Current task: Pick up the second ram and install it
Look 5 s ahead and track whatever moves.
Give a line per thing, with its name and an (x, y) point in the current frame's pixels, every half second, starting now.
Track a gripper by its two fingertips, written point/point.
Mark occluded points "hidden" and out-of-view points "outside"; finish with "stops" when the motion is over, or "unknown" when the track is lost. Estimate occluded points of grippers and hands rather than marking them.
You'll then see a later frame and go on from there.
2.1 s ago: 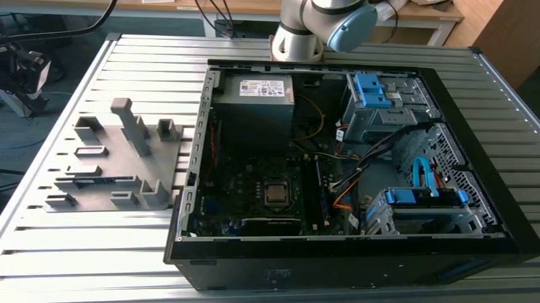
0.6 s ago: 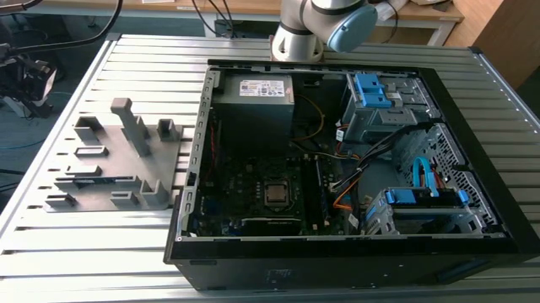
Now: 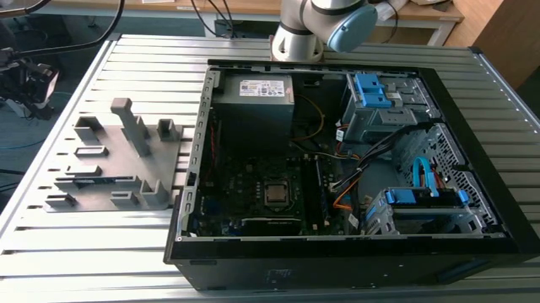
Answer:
gripper: (48, 117)/(48, 117) (49, 118)/(49, 118) (51, 120)/(50, 120) (52, 121)/(52, 121) (53, 123)/(53, 123) (55, 126)/(55, 126) (58, 130)/(58, 130) (56, 136)/(56, 136) (59, 140)/(59, 140) (65, 143)/(64, 143) (70, 145)/(70, 145)

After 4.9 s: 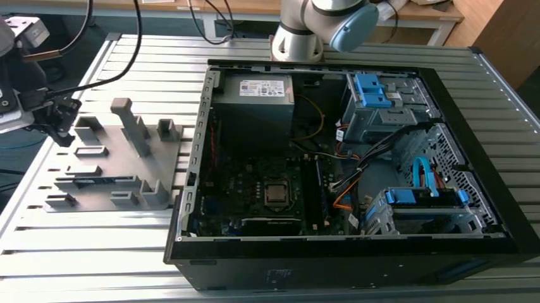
gripper: (69, 144)/(69, 144) (74, 146)/(74, 146) (77, 148)/(77, 148) (75, 154)/(75, 154) (72, 162)/(72, 162) (68, 171)/(68, 171) (67, 177)/(67, 177) (75, 179)/(75, 179) (79, 179)/(79, 179) (84, 178)/(84, 178) (88, 176)/(88, 176)

